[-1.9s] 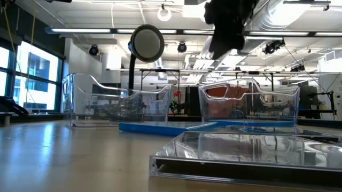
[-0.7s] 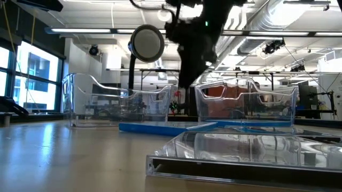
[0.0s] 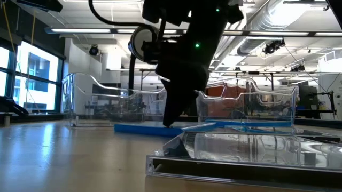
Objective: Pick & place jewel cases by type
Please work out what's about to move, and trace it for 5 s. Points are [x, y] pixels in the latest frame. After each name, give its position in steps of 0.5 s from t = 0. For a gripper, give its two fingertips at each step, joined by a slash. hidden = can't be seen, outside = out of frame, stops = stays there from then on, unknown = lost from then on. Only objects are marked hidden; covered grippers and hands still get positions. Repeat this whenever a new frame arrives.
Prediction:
blue translucent disc case: [165, 129] [145, 131] [145, 131] [132, 134] [122, 136] [122, 136] [125, 136] [126, 136] [120, 135] [113, 135] [113, 138]
robot's left gripper: outside outside outside outside [39, 8]/outside [49, 48]/[30, 46] [69, 106]/[56, 111] [66, 118]/[52, 123] [54, 127]/[38, 132] [51, 129]/[34, 135] [42, 135]/[23, 143]
robot's right gripper: [165, 128]/[169, 124] [133, 113]/[138, 118] [143, 114]/[149, 113] [148, 125]/[154, 125] [138, 105]/[146, 105] [154, 114]/[162, 118] [160, 120]/[169, 124] [154, 128]/[163, 133] [152, 123]/[161, 130] [148, 92]/[157, 103] [175, 110]/[184, 116]

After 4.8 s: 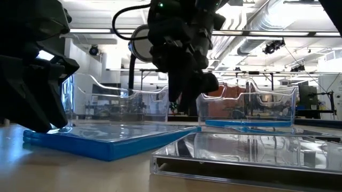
blue translucent disc case: [114, 138] [110, 139] [106, 137] [96, 126] [99, 115] [94, 109] [93, 50] [178, 34] [243, 38] [246, 52] [238, 66]
robot's left gripper: [50, 137]/[33, 144] [35, 136]/[14, 144] [34, 136]/[13, 145] [32, 136]/[9, 145] [41, 126]/[21, 135] [34, 54]/[10, 55] outside outside outside outside outside
robot's right gripper: [171, 103]/[180, 111] [180, 126]/[191, 132] [170, 124]/[181, 135] [137, 83]/[146, 105] [133, 86]/[139, 100] [126, 74]/[127, 78] [120, 32]/[121, 36] [191, 14]/[191, 16] [251, 26]/[251, 26] [247, 37]/[248, 38] [237, 61]/[237, 62]

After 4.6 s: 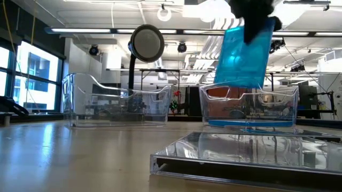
blue translucent disc case: [245, 55] [236, 68] [227, 82] [218, 95] [219, 96] [221, 98] [224, 106] [226, 116] [227, 119] stops
clear plastic bin: [249, 104] [244, 104] [239, 105] [234, 105] [229, 105] stops
robot's right gripper: [244, 44]/[245, 44] [237, 62]/[238, 63] [230, 63]/[230, 63] [219, 80]/[220, 80] [222, 83]/[225, 86] [223, 80]/[228, 84] [238, 78]/[243, 81] [238, 52]/[244, 56] [281, 30]/[286, 37] outside [328, 63]/[332, 75]

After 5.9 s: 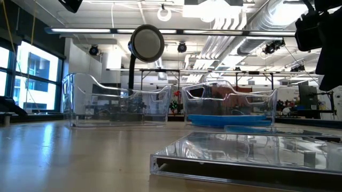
robot's left gripper: outside outside outside outside outside outside outside outside [219, 1]/[219, 0] [230, 5]/[230, 5] outside
robot's right gripper: [322, 74]/[325, 86] [330, 74]/[334, 87] [331, 74]/[335, 87] [336, 72]/outside outside outside outside outside outside outside outside

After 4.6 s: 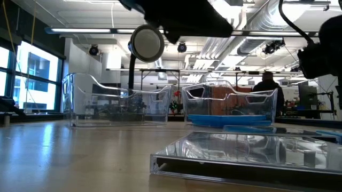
blue translucent disc case: [335, 135] [335, 135] [335, 135] [335, 135] [335, 135] [336, 136] [339, 138] hidden hidden [338, 94] [329, 77]
robot's left gripper: [233, 16]/[234, 16] outside outside outside outside outside outside outside outside outside [236, 38]/[236, 38]

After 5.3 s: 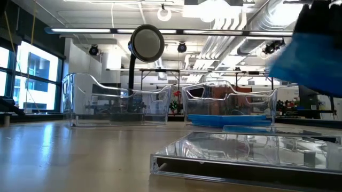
blue translucent disc case: [227, 119] [227, 119] [227, 119] [227, 119] [218, 119] [214, 119] stops
blue translucent disc case: [315, 64] [240, 49] [238, 60] [232, 90] [224, 93] [225, 99] [218, 111] [215, 114] stops
clear plastic bin: [229, 105] [229, 105] [229, 105] [229, 105] [220, 105] [216, 105] stops
robot's right gripper: [339, 45]/[337, 48] [242, 24]/[242, 26] [244, 42]/[245, 42] [239, 74]/[240, 75] [224, 78]/[228, 81] [229, 71]/[237, 73] [228, 70]/[236, 71] [211, 50]/[216, 51] [217, 3]/[218, 7] [198, 2]/[198, 7] outside/[187, 5]

